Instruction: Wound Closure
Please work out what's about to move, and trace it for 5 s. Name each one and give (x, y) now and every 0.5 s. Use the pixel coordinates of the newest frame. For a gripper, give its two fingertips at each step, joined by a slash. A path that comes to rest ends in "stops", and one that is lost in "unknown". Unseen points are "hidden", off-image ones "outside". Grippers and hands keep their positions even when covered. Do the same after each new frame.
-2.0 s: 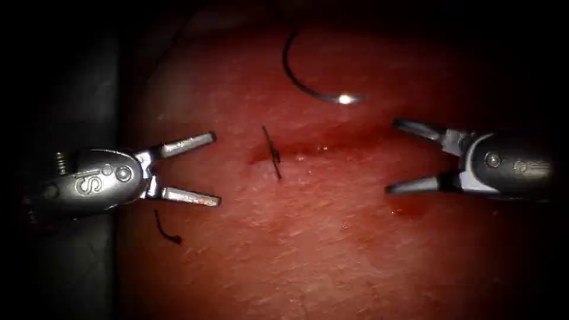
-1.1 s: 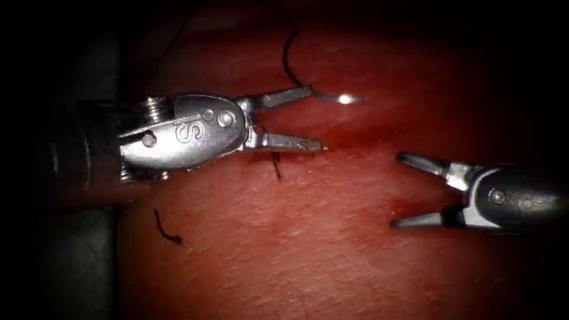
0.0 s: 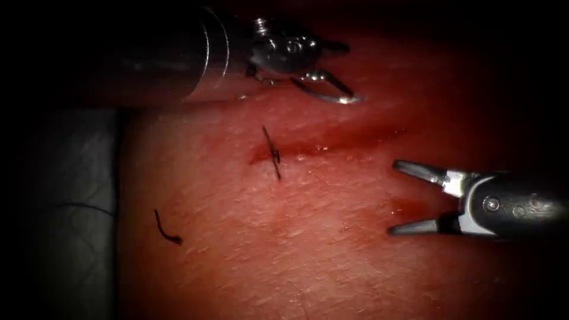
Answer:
curved suture needle: (307, 80) (307, 80) (292, 79) (276, 78) (289, 92) (309, 126) (331, 135) (324, 144) (332, 138) (342, 131) (352, 124)
black suture thread: (173, 40) (173, 40) (169, 40) (164, 40) (166, 40) (176, 40) (188, 40) stops
left gripper: (349, 48)/(353, 95) (343, 69)/(343, 110) (329, 84)/(327, 111) (315, 99)/(311, 112) (326, 123)/(321, 140) (338, 167)/(331, 184) (353, 185)/(344, 199) (354, 193)/(347, 208) (363, 188)/(357, 204) (347, 168)/(331, 214) (331, 147)/(306, 225)
right gripper: (394, 164)/(389, 231) (391, 165)/(386, 231) (393, 176)/(390, 215) (394, 187)/(394, 198) (398, 122)/(396, 162) (386, 77)/(386, 119) (340, 73)/(347, 100) (322, 56)/(333, 100) (311, 58)/(323, 106) (320, 55)/(328, 90) (328, 53)/(332, 75)

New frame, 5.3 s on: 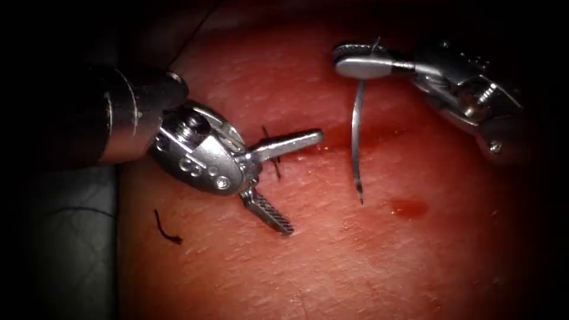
curved suture needle: (358, 120) (356, 117) (354, 114) (351, 111) (343, 112) (335, 112) (333, 106) (335, 96) (337, 86) (321, 78) (308, 76)
black suture thread: (190, 40) (188, 40) (186, 40) (183, 40) (174, 40) (165, 40) (158, 40) (151, 40) (144, 40) (135, 37) (131, 36)
left gripper: (322, 135)/(291, 232) (343, 144)/(322, 212) (364, 154)/(352, 193) (380, 161)/(376, 176) (373, 160)/(369, 174) (366, 159)/(362, 172) (355, 163)/(353, 174) (342, 168)/(342, 179) (330, 174)/(331, 184) (323, 176)/(325, 185) (318, 174)/(321, 184)
right gripper: (333, 52)/(335, 66) (330, 50)/(332, 63) (327, 48)/(328, 60) (323, 48)/(324, 59) (315, 54)/(315, 66) (306, 61)/(307, 73) (307, 57)/(307, 68) (313, 45)/(313, 56) (320, 33)/(319, 43) (303, 31)/(301, 46) (290, 32)/(287, 50)

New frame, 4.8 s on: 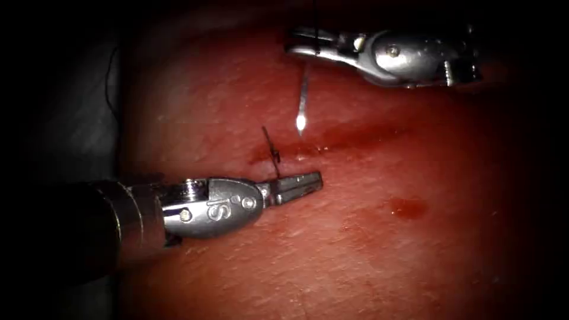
curved suture needle: (308, 75) (309, 82) (311, 94) (306, 100) (302, 107) (302, 116) (297, 127) (293, 135) (295, 140) (295, 148) (298, 151)
black suture thread: (129, 36) (146, 29) (182, 13) (182, 29) (184, 46) (194, 73) (186, 79) (187, 76) (227, 35) (218, 45) (229, 47)
left gripper: (319, 176)/(322, 186) (317, 172)/(320, 182) (316, 168)/(318, 178) (310, 174)/(313, 183) (306, 180)/(308, 188) (304, 182)/(307, 190) (307, 176)/(309, 184) (311, 168)/(314, 176) (314, 172)/(316, 180) (312, 177)/(314, 185) (312, 178)/(314, 185)
right gripper: (290, 32)/(287, 50) (290, 39)/(287, 59) (287, 58)/(286, 79) (282, 66)/(281, 85) (277, 74)/(276, 92) (276, 83)/(276, 102) (270, 94)/(270, 112) (266, 100)/(267, 117) (267, 94)/(267, 113) (264, 103)/(264, 121) (271, 108)/(272, 127)

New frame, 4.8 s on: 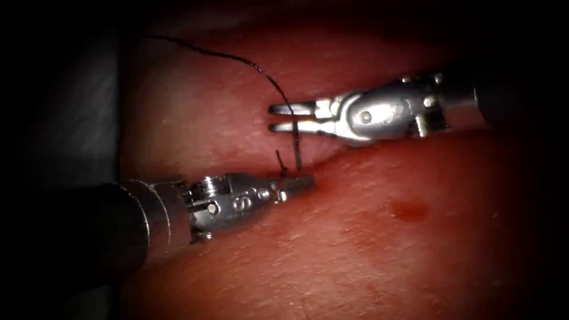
black suture thread: (222, 55) (240, 34) (236, 32) (278, 15) (269, 17) (259, 18) (243, 27) (237, 25) (244, 14) (248, 14) (255, 13)
left gripper: (312, 178)/(314, 185) (312, 178)/(314, 186) (311, 179)/(313, 187) (311, 178)/(313, 186) (311, 179)/(313, 187) (310, 180)/(312, 188) (310, 180)/(312, 188) (313, 180)/(315, 188) (319, 185)/(321, 193) (321, 193)/(322, 201) (320, 196)/(321, 204)
right gripper: (269, 109)/(269, 128) (274, 107)/(275, 126) (269, 109)/(270, 129) (274, 105)/(274, 123) (270, 109)/(270, 126) (271, 115)/(270, 132) (270, 126)/(270, 143) (273, 124)/(274, 141) (278, 109)/(279, 126) (278, 104)/(279, 121) (274, 97)/(275, 114)

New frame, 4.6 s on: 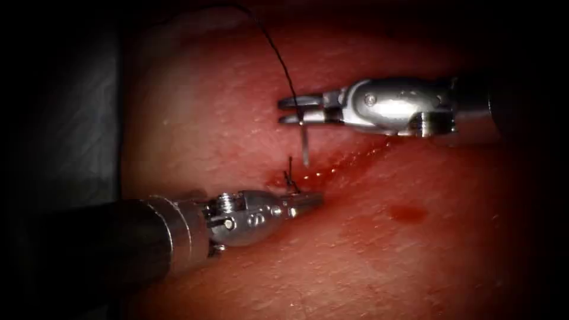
curved suture needle: (305, 148) (301, 144) (297, 140) (293, 136) (286, 137) (288, 149) (295, 166) (300, 166) stops
black suture thread: (249, 14) (256, 13) (264, 12) (271, 11) (243, 14) (223, 21) (210, 32) (209, 17) (210, 10) stops
left gripper: (321, 195)/(323, 203) (319, 196)/(321, 204) (317, 198)/(319, 206) (316, 199)/(317, 207) (314, 201)/(316, 209) stops
right gripper: (278, 103)/(279, 120) (272, 96)/(274, 112) (266, 89)/(268, 105) (260, 82)/(263, 97) (246, 88)/(248, 100) (243, 108)/(245, 119) (250, 138)/(252, 151) (257, 136)/(261, 160) (266, 118)/(271, 147) (264, 110)/(270, 136) (254, 116)/(260, 137)

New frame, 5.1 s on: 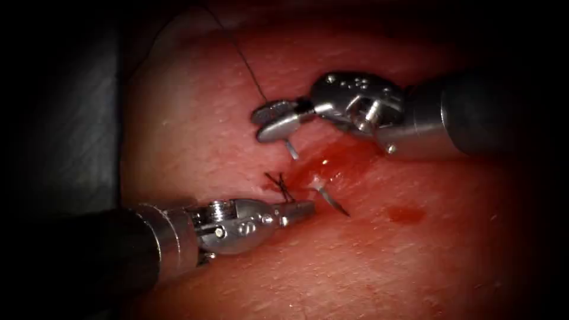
curved suture needle: (300, 164) (307, 176) (314, 188) (314, 183) (313, 179) (313, 174) (311, 172) (311, 170) (311, 173) (329, 219) (341, 240)
black suture thread: (206, 9) (214, 20) (222, 31) (221, 33) (219, 34) (218, 36) (216, 33) (214, 31) (212, 31) (194, 74) (162, 101)
left gripper: (313, 204)/(315, 212) (314, 204)/(316, 213) (315, 205)/(317, 213) (327, 203)/(329, 220) (338, 201)/(341, 228) (350, 198)/(353, 235) (358, 195)/(361, 223) (355, 190)/(358, 213) (350, 198)/(353, 213) (362, 226)/(368, 244) (380, 257)/(384, 277)
right gripper: (252, 117)/(258, 137) (262, 133)/(265, 149) (271, 149)/(273, 161) (303, 130)/(303, 152) (335, 111)/(333, 143) (366, 92)/(364, 133) (371, 89)/(367, 130) stops

